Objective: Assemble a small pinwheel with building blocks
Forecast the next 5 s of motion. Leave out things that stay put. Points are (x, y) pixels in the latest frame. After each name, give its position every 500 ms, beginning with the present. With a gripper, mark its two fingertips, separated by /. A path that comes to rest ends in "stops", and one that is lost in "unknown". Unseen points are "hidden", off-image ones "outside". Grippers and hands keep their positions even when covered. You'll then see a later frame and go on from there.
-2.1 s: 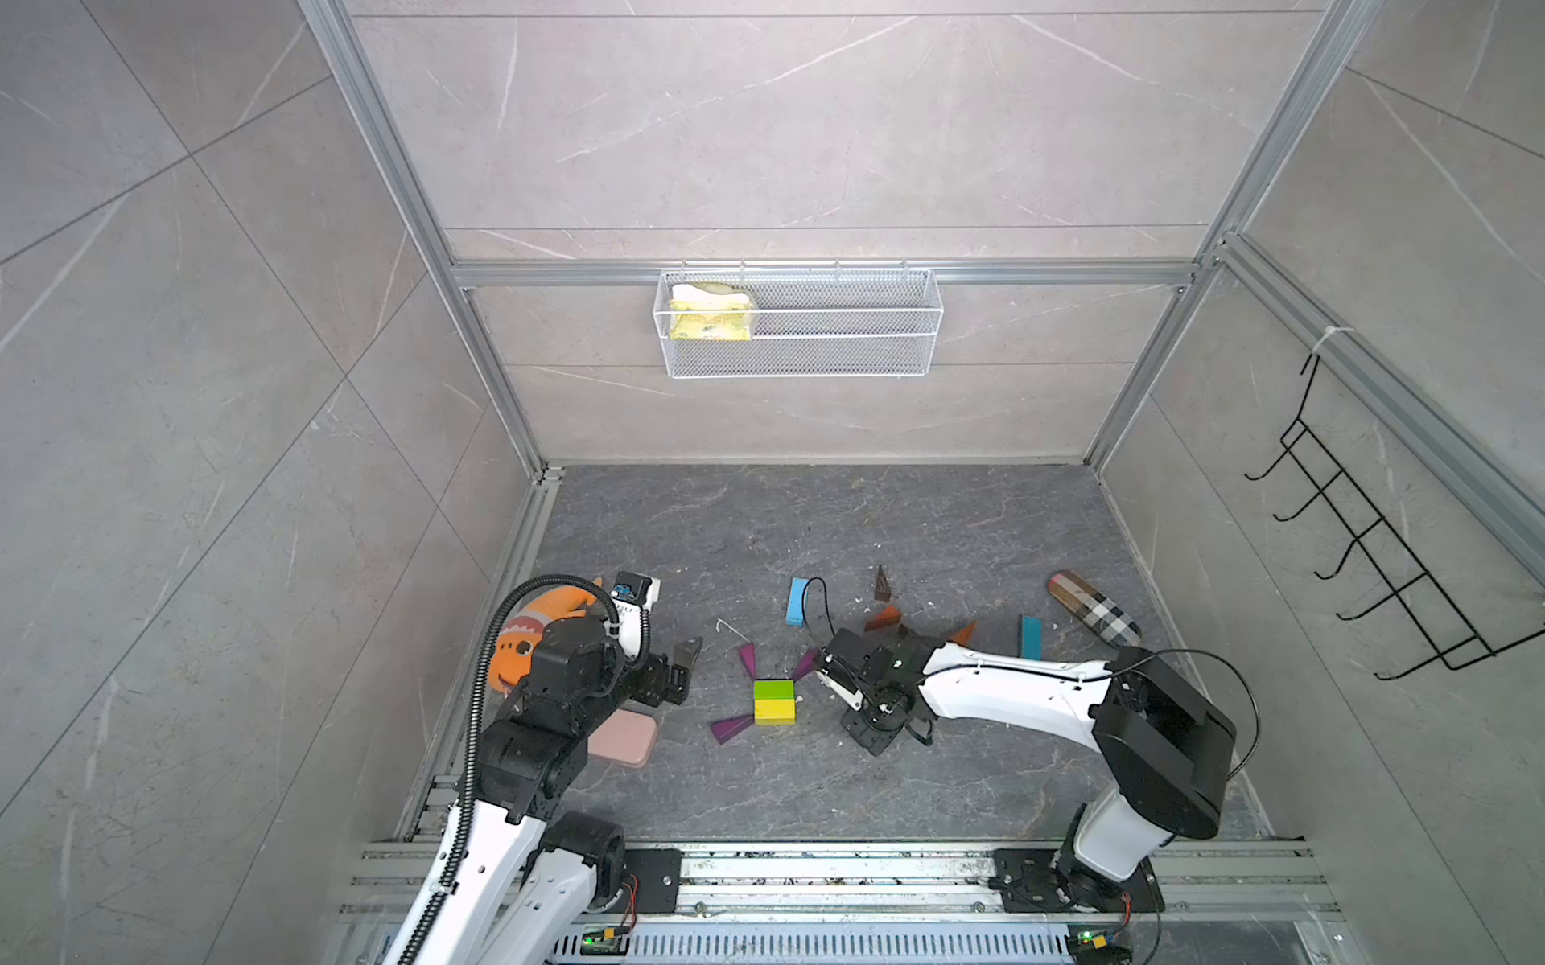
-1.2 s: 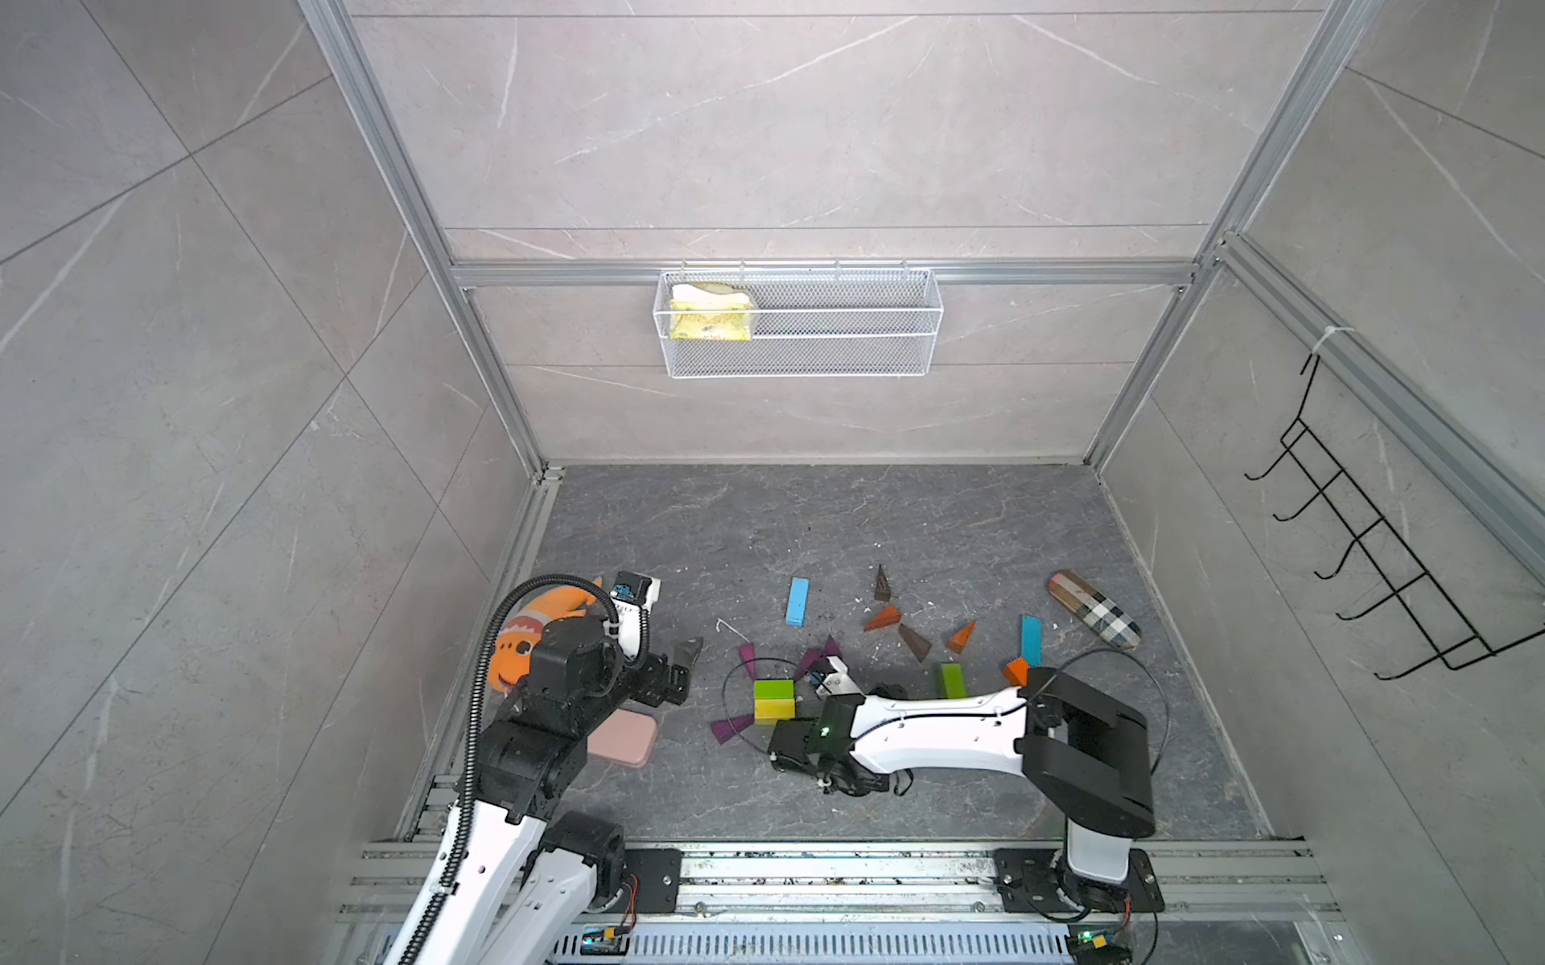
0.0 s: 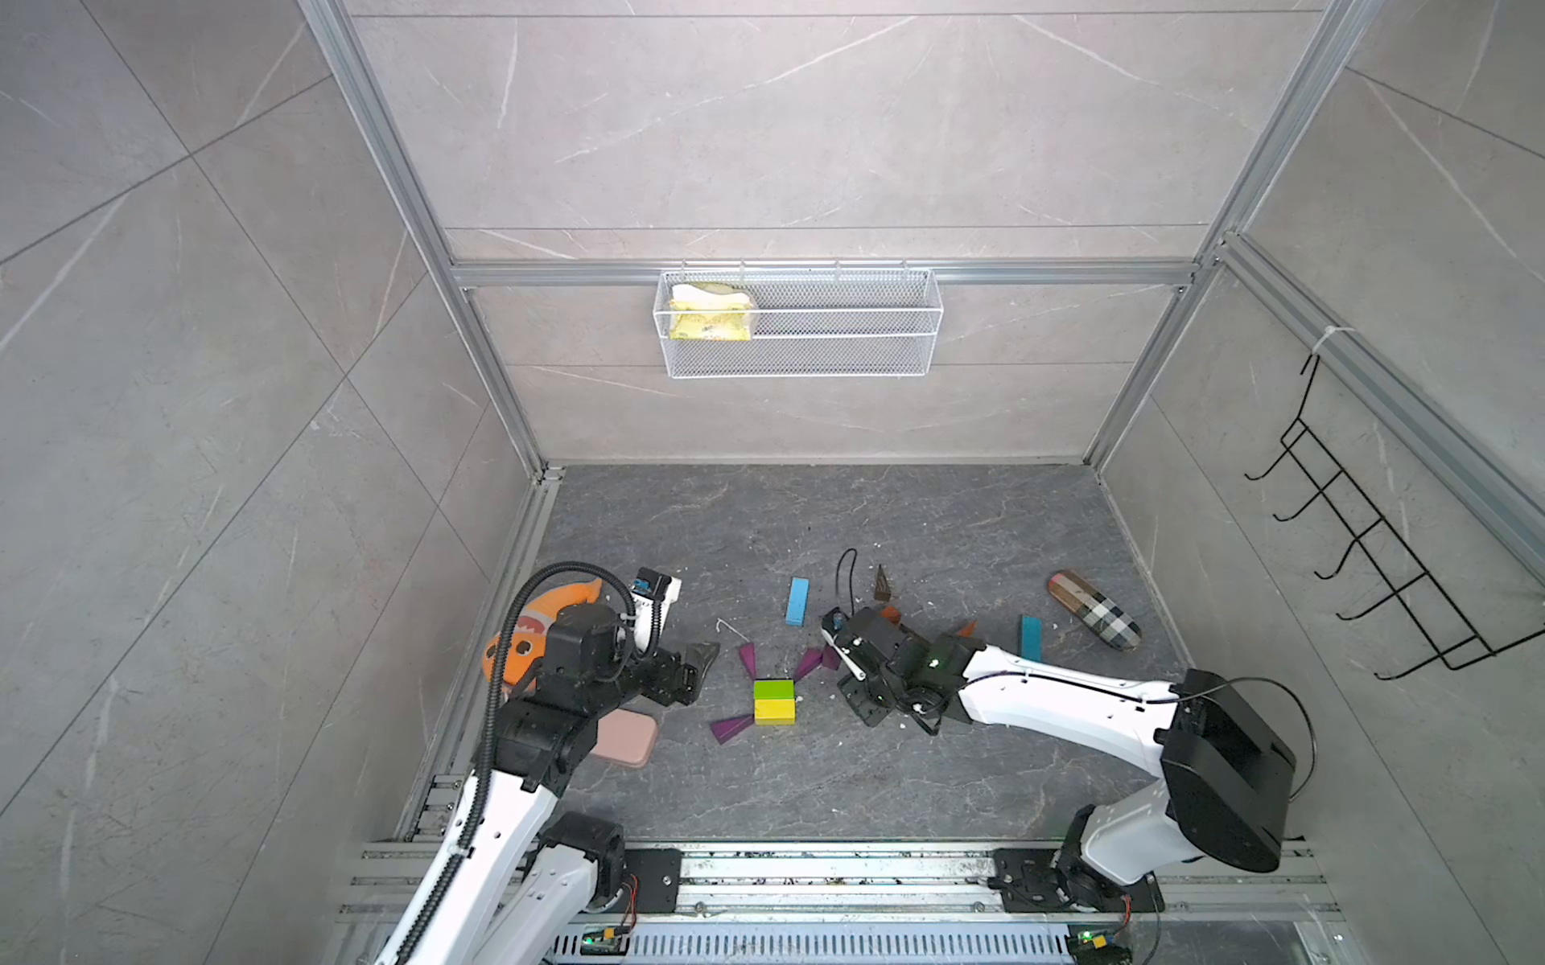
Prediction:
purple wedge block: (830, 651) (830, 651) (830, 651) (830, 651) (838, 661) (863, 672) (883, 682) (861, 693) (845, 707) hidden hidden
robot's left gripper: (664, 627)/(717, 649) (768, 610)/(798, 629) (810, 616)/(833, 633) (822, 632)/(835, 642) (841, 648)/(843, 649) (868, 666)/(870, 667) (877, 665)/(878, 667) (861, 658)/(870, 673) (703, 624)/(751, 658) (676, 627)/(731, 658) (677, 627)/(732, 659)
robot's right gripper: (848, 693)/(872, 671) (872, 667)/(916, 643) (895, 668)/(934, 654) (893, 668)/(930, 655) (893, 668)/(930, 656) (878, 674)/(906, 652) (870, 687)/(876, 675) (875, 685)/(882, 676) (853, 726)/(860, 714) (825, 707)/(833, 695) (822, 702)/(829, 690)

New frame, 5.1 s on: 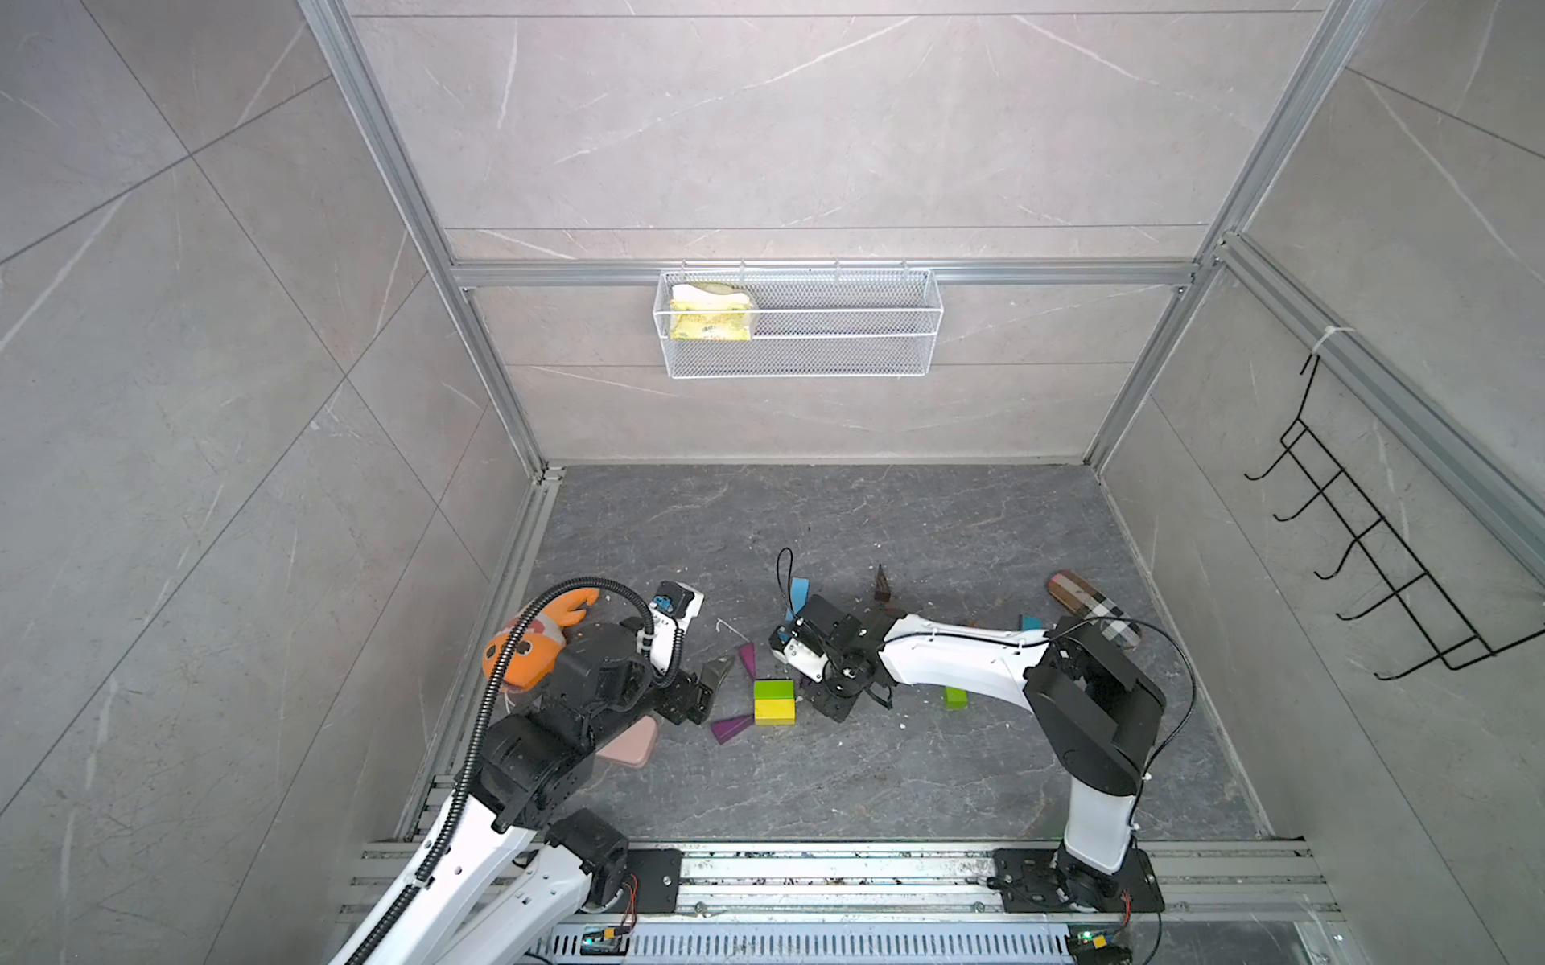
robot's left gripper: (677, 627)/(733, 659) (679, 628)/(734, 661) (680, 629)/(735, 662) (673, 626)/(729, 657) (666, 623)/(724, 654) (666, 623)/(724, 654) (667, 624)/(729, 658) (735, 584)/(777, 601) (782, 590)/(822, 601) (784, 599)/(812, 605) (783, 606)/(800, 609)
robot's right gripper: (821, 701)/(828, 689) (817, 699)/(825, 687) (832, 712)/(840, 700) (829, 735)/(835, 721) (825, 735)/(830, 721) (818, 735)/(825, 718) (808, 752)/(833, 695) (870, 672)/(919, 631) (886, 693)/(936, 660) (880, 709)/(926, 675) (881, 712)/(925, 678)

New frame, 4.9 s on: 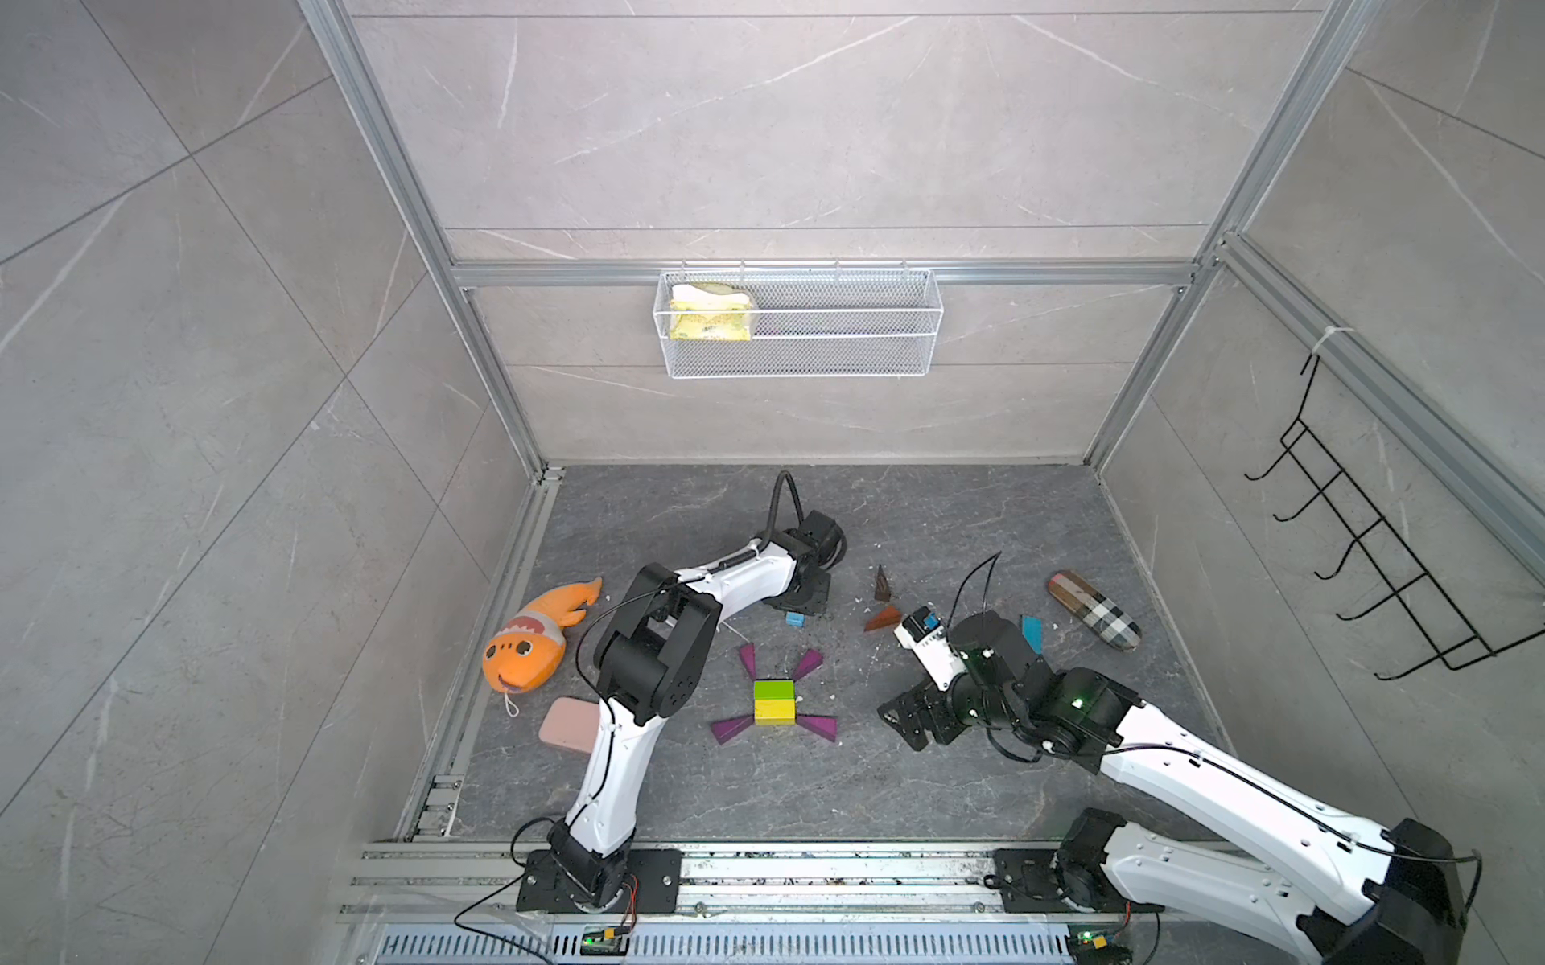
light blue bar block: (797, 601) hidden hidden hidden hidden (779, 764) stops
robot's left gripper: (791, 600)/(807, 603) (791, 657)/(811, 659) (760, 756)/(780, 755) (772, 765)/(791, 763) (767, 761)/(786, 759) (766, 761)/(785, 759) (755, 759)/(796, 756) (737, 704)/(790, 706) (774, 610)/(828, 637) (791, 613)/(835, 650) (795, 615)/(838, 653)
robot's right gripper: (880, 713)/(924, 679) (882, 737)/(920, 702) (881, 752)/(911, 716) (881, 754)/(910, 717) (883, 755)/(911, 719) (882, 756)/(911, 719) (882, 756)/(910, 720) (879, 712)/(918, 689) (910, 678)/(959, 683) (950, 667)/(998, 703) (947, 656)/(985, 705)

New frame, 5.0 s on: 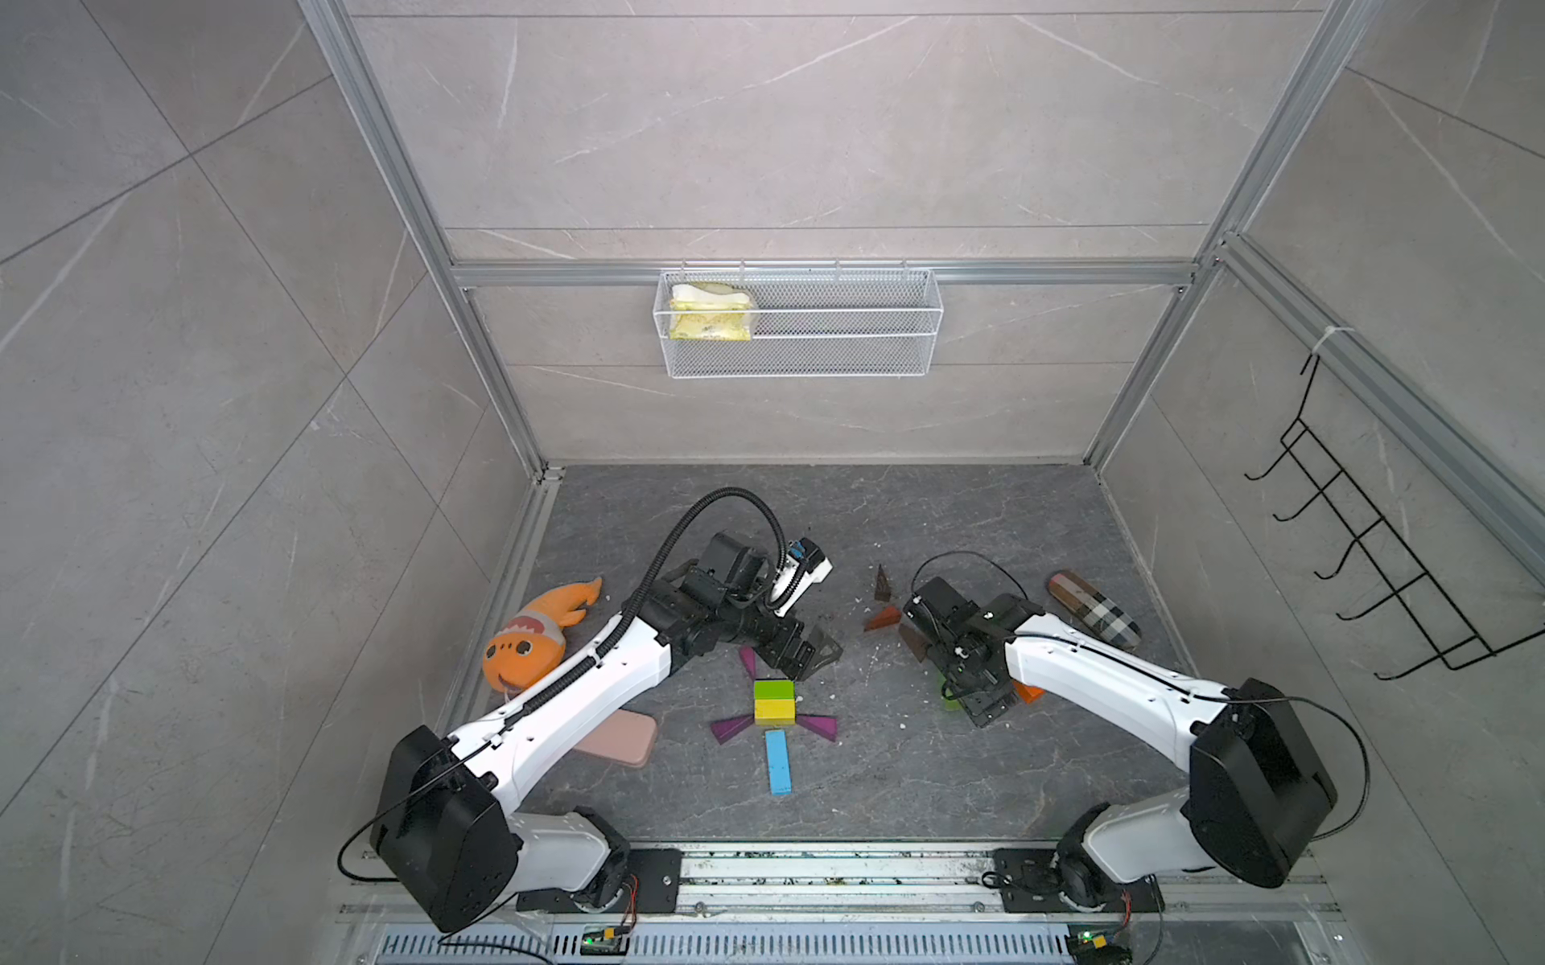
robot's left gripper: (795, 614)/(838, 653) (798, 614)/(840, 653) (800, 615)/(841, 655) (801, 617)/(842, 656) (778, 638)/(821, 680) (767, 640)/(812, 680) stops
robot's right gripper: (946, 658)/(983, 707) (944, 663)/(977, 711) (941, 670)/(968, 712) (945, 681)/(971, 715) (920, 660)/(960, 670) (901, 669)/(938, 658) (892, 676)/(928, 662) (887, 698)/(923, 682) stops

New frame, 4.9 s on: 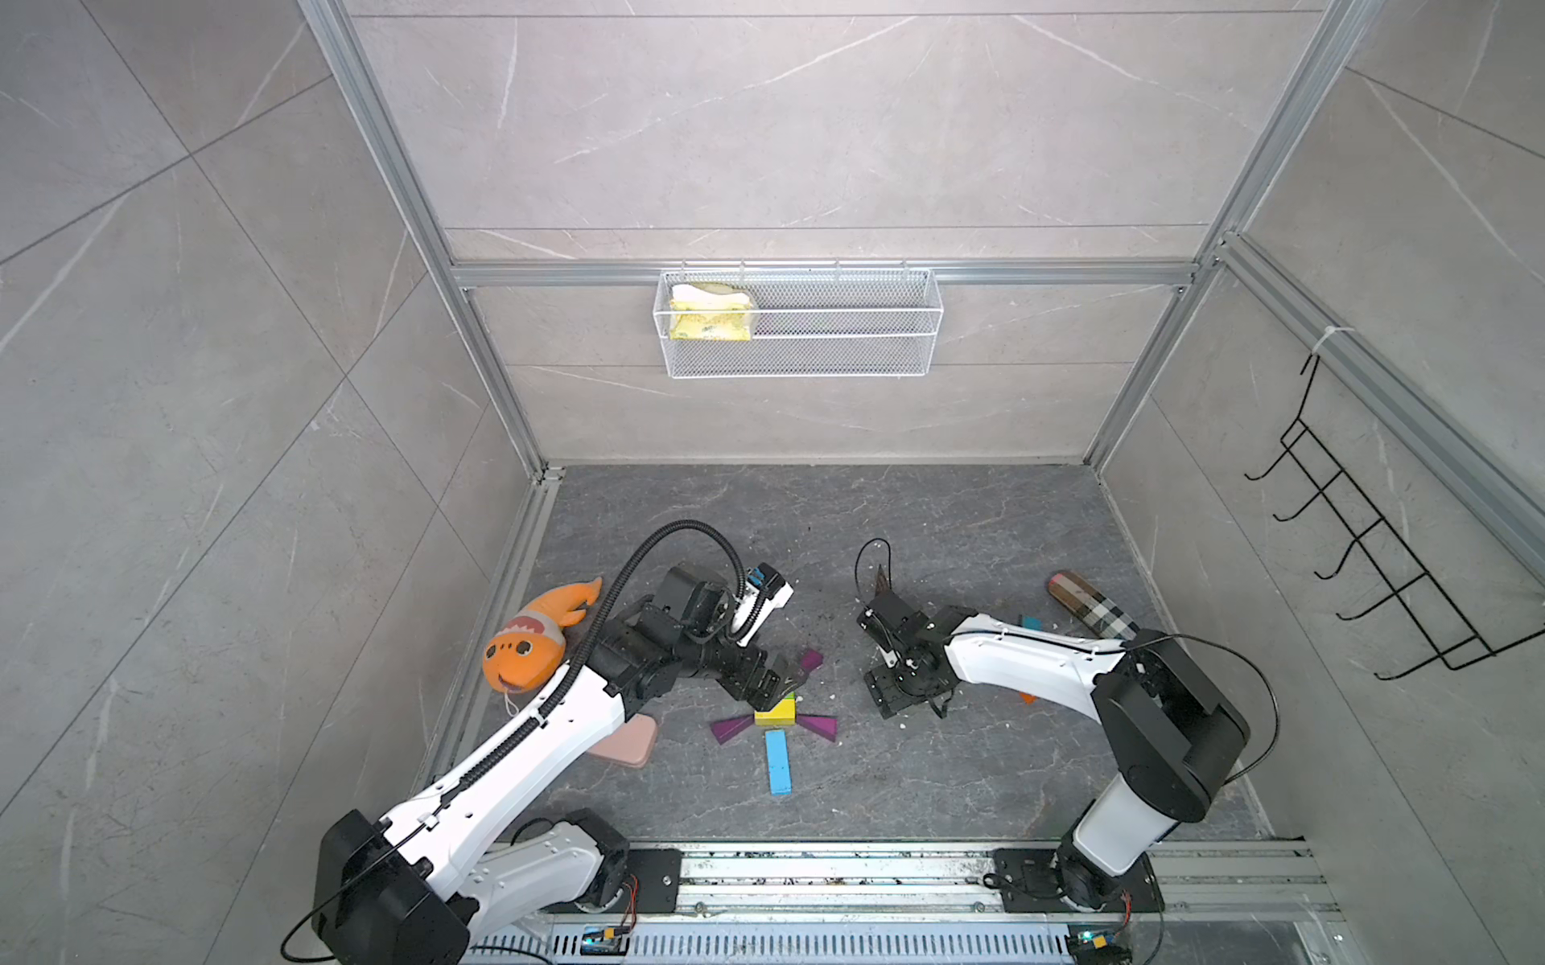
robot's left gripper: (758, 639)/(804, 677) (760, 640)/(805, 679) (761, 642)/(806, 680) (761, 642)/(805, 681) (782, 618)/(823, 659) (778, 614)/(818, 661) (778, 615)/(817, 663) (779, 616)/(818, 664) (778, 619)/(817, 667) (766, 651)/(808, 689) (735, 638)/(783, 665)
robot's right gripper: (881, 701)/(922, 682) (883, 698)/(922, 680) (878, 698)/(916, 680) (876, 686)/(930, 659) (934, 624)/(997, 635) (1018, 651)/(1064, 696) (1012, 653)/(1053, 697) (1011, 668)/(1041, 701) (1001, 658)/(1034, 685) (935, 680)/(974, 683) (910, 719)/(949, 714)

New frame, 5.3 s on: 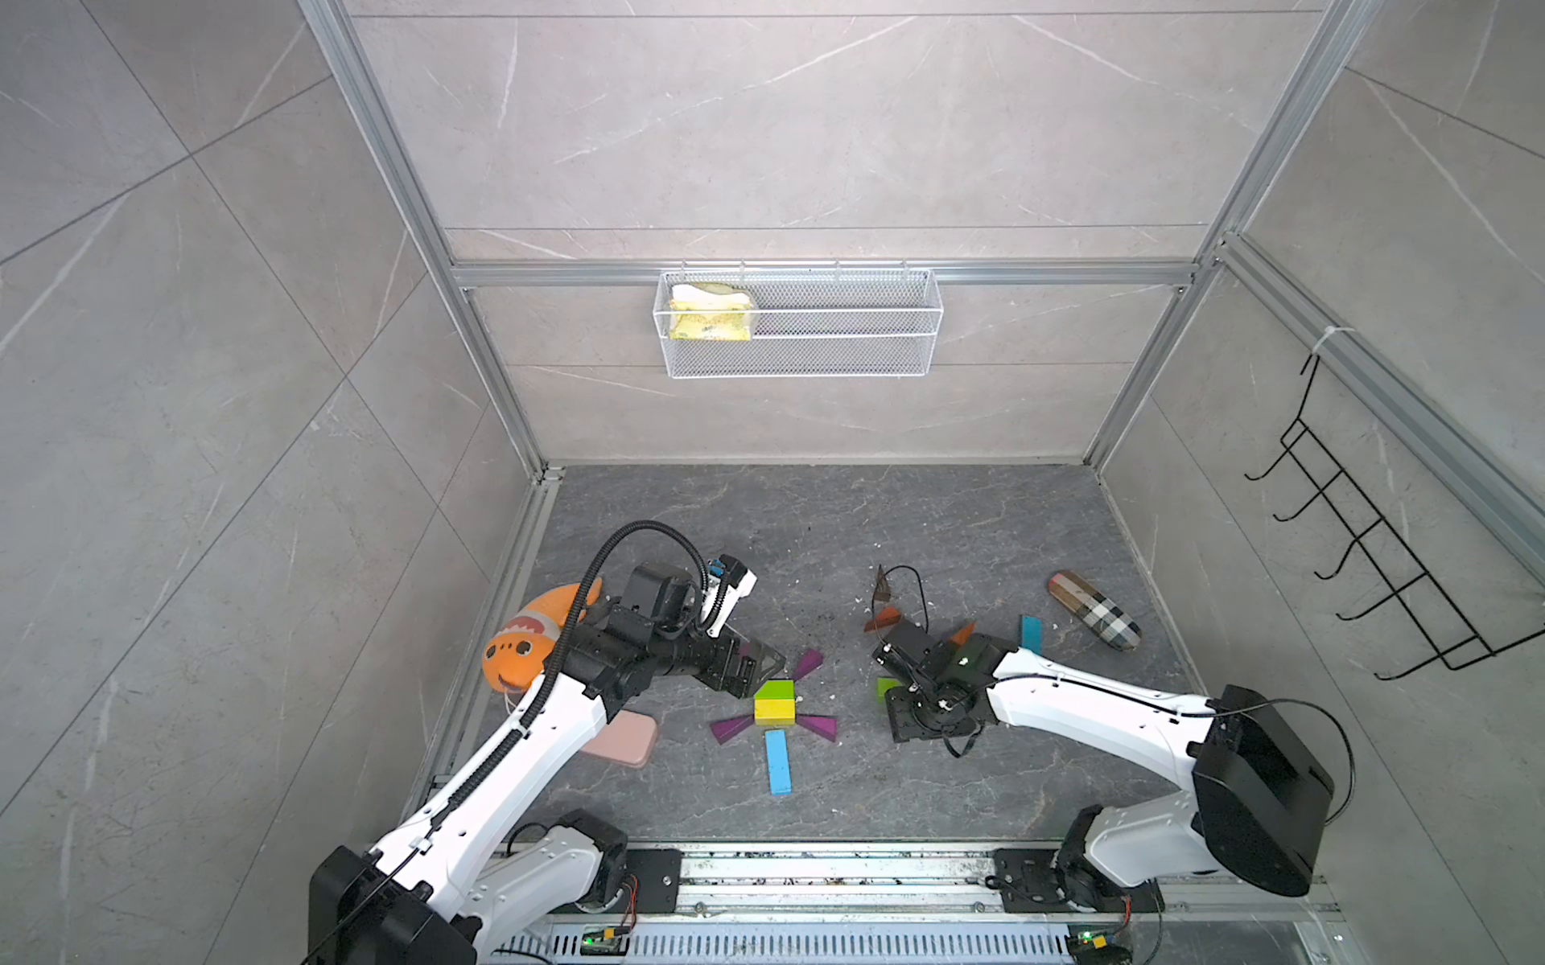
robot's right gripper: (895, 725)/(934, 720) (885, 725)/(924, 723) (883, 722)/(922, 721) (879, 716)/(918, 716) (878, 711)/(917, 712) (879, 709)/(918, 710) (883, 712)/(930, 712) (883, 710)/(926, 709) (881, 708)/(920, 707) (878, 708)/(925, 706) (883, 659)/(948, 655)

